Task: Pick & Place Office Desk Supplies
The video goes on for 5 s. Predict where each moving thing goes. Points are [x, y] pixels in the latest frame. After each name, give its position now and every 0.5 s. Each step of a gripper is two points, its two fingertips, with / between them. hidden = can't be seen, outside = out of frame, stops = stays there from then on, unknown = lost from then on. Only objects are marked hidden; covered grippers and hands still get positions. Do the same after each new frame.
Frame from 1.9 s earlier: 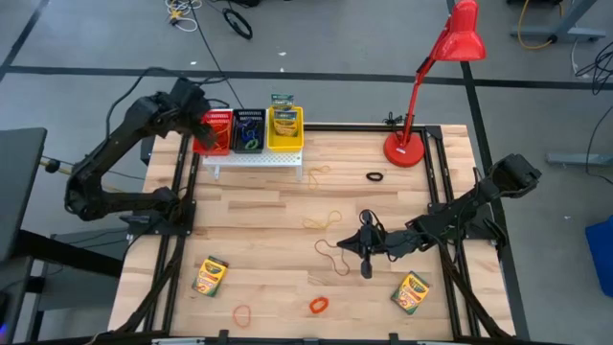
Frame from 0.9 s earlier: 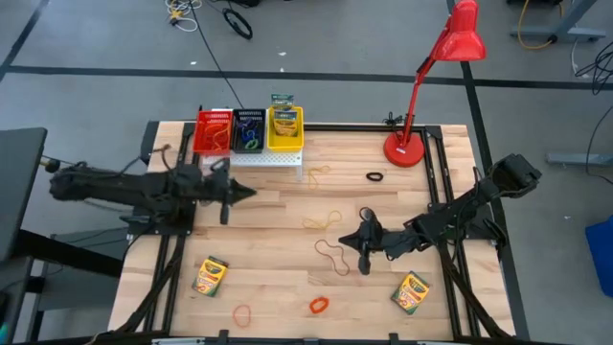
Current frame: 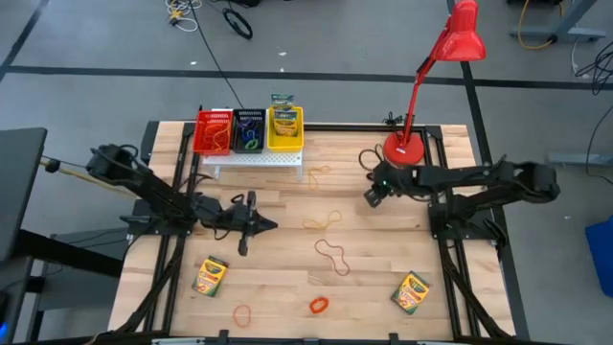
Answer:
black hair tie: [374, 176] [374, 176] hidden [328, 222] [327, 231] [321, 234] [306, 220] [265, 160] [250, 134] stops
robot's left gripper: [278, 225]/[278, 226] [287, 230]/[287, 231] [287, 232]/[287, 233] [296, 226]/[296, 235] [321, 227]/[320, 242] [326, 240]/[325, 242] [308, 223]/[308, 223] [252, 153]/[253, 153] [239, 128]/[242, 132] [253, 143]/[256, 154] [274, 213]/[273, 218]
robot's right gripper: [372, 186]/[378, 181] [373, 181]/[379, 175] [371, 181]/[373, 179] [341, 211]/[342, 210] [329, 237]/[329, 236] [330, 246]/[330, 245] [329, 246]/[328, 237] [330, 241]/[330, 237] [330, 239]/[330, 238] [336, 237]/[336, 236] [383, 262]/[383, 262]

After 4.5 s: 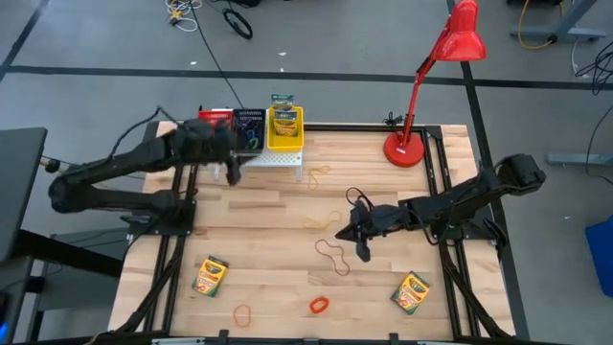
yellow and green crayon box: [410, 292] [410, 292] [410, 292] [410, 292] [403, 289] [397, 286] [360, 232] [323, 206] [311, 203] [305, 204] [295, 202]
robot's left gripper: [253, 143]/[256, 154] [274, 213]/[273, 218] [280, 229]/[278, 233] [280, 229]/[278, 233] [280, 229]/[278, 233] [280, 229]/[278, 233] [282, 214]/[282, 218] [281, 208]/[282, 213] [294, 197]/[301, 217] [298, 204]/[301, 213] [285, 204]/[287, 212]
robot's right gripper: [336, 237]/[336, 236] [383, 262]/[383, 262] [422, 280]/[425, 275] [420, 289]/[424, 281] [415, 288]/[417, 283] [405, 276]/[405, 276] [373, 227]/[373, 227] [330, 199]/[330, 199] [314, 199]/[314, 199] [312, 204]/[312, 203] [303, 207]/[306, 195]

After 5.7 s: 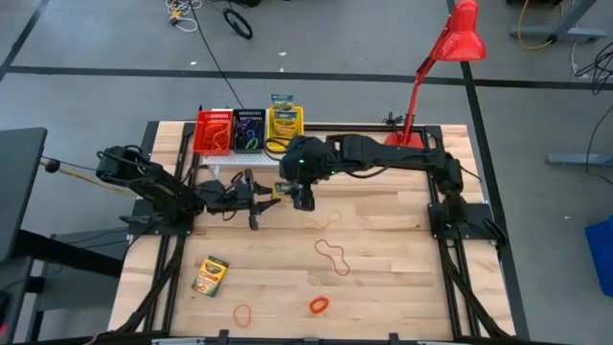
yellow and green crayon box: [286, 192] [286, 190] [286, 188] [284, 172] [284, 146] [284, 126] stops
robot's left gripper: [280, 192]/[281, 200] [281, 191]/[281, 199] [280, 187]/[280, 195] [271, 176]/[275, 192] [268, 179]/[272, 195] [269, 180]/[272, 195] [269, 181]/[272, 196] [269, 182]/[272, 196] stops
robot's right gripper: [286, 193]/[287, 174] [287, 196]/[287, 178] [287, 193]/[287, 182] [288, 163]/[288, 154] [292, 130]/[292, 122] [290, 133]/[290, 125] [289, 130]/[289, 119] [286, 130]/[285, 117] [308, 128]/[308, 127] [310, 136]/[310, 135] [304, 141]/[304, 141]

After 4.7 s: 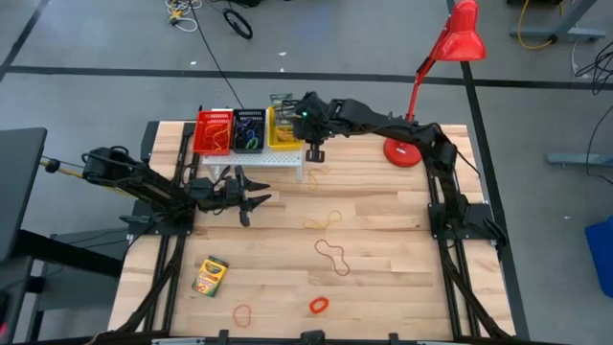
yellow rubber band: [323, 221] [323, 221] [323, 221] [323, 221] [323, 221] [322, 221] [321, 221] [316, 220] [308, 218] [294, 211] [239, 156]
robot's left gripper: [270, 186]/[272, 195] [271, 188]/[272, 197] [276, 201]/[276, 206] [293, 220]/[293, 222] [295, 219]/[295, 223] [295, 217]/[295, 221] [296, 217]/[297, 221] [301, 217]/[302, 225] [307, 215]/[310, 226] [297, 208]/[298, 208] [253, 151]/[253, 151]
robot's right gripper: [306, 137]/[306, 137] [309, 148]/[309, 147] [318, 187]/[318, 187] [330, 206]/[330, 206] [341, 219]/[343, 211] [336, 220]/[338, 212] [334, 220]/[334, 219] [317, 222]/[317, 222] [309, 216]/[309, 216] [308, 209]/[310, 204] [315, 208]/[316, 205]

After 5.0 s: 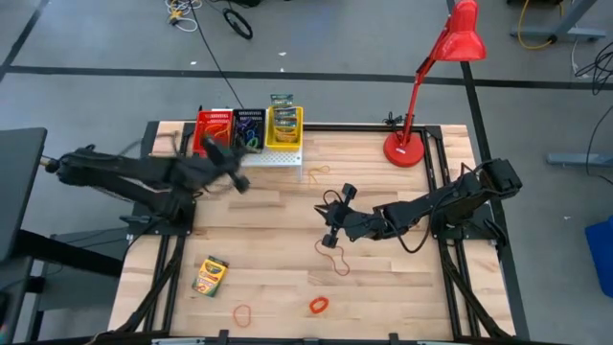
yellow rubber band: [239, 156] [228, 139] [217, 123] [224, 123] [228, 124] [221, 132] stops
robot's left gripper: [253, 151]/[253, 151] [211, 111]/[212, 111] [206, 114]/[210, 116] [209, 123]/[216, 130] [232, 121]/[235, 124] [229, 109]/[239, 117] [228, 112]/[228, 112] [211, 131]/[213, 133] [210, 126]/[218, 133] [234, 152]/[237, 157] [259, 212]/[259, 214]
robot's right gripper: [315, 208]/[316, 205] [315, 208]/[315, 208] [315, 211]/[315, 210] [315, 210]/[315, 210] [314, 211]/[315, 210] [314, 211]/[315, 211] [314, 211]/[315, 211] [315, 211]/[315, 211] [313, 219]/[313, 218] [320, 232]/[320, 232] [328, 261]/[329, 260]

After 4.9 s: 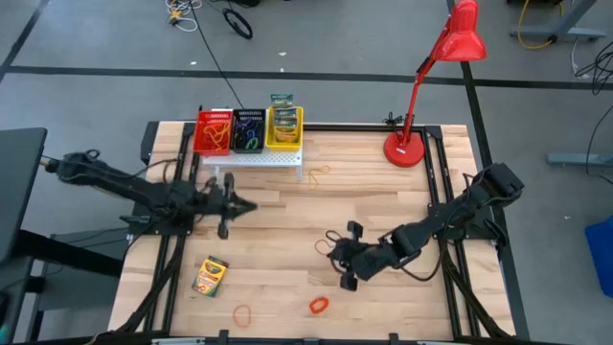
orange hair tie: [319, 305] [318, 292] [318, 279] [317, 266] [303, 231] [298, 234] [290, 215] [259, 159] [249, 138] stops
robot's left gripper: [257, 203]/[257, 205] [265, 227]/[265, 229] [268, 230]/[268, 232] [270, 229]/[270, 233] [284, 223]/[287, 234] [295, 227]/[297, 236] [288, 216]/[288, 217] [246, 148]/[247, 149] [246, 129]/[247, 129] [247, 126]/[254, 135] [266, 173]/[267, 180]
robot's right gripper: [328, 255]/[328, 255] [327, 290]/[328, 284] [323, 303]/[324, 295] [324, 264]/[324, 263] [310, 226]/[311, 226] [304, 231]/[305, 230] [311, 230]/[318, 222] [322, 224]/[322, 223] [313, 225]/[313, 225] stops

